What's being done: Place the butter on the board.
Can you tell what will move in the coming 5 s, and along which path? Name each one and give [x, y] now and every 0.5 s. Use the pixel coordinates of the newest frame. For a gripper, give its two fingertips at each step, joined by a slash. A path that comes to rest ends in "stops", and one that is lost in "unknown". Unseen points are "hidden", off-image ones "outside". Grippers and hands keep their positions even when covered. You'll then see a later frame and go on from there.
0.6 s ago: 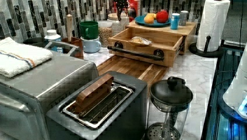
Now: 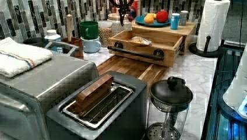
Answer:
pale butter stick: [124, 25] [127, 33] [130, 42] [130, 55] [129, 60] [127, 66] [129, 73] [130, 78] stops
black robot gripper: [122, 26]/[129, 21] [124, 32]/[132, 31] [126, 39]/[135, 41] [125, 51]/[135, 53] [124, 58]/[134, 60] [122, 64]/[132, 67] [124, 71]/[135, 73] [124, 76]/[139, 78] [120, 75]/[143, 77] stops

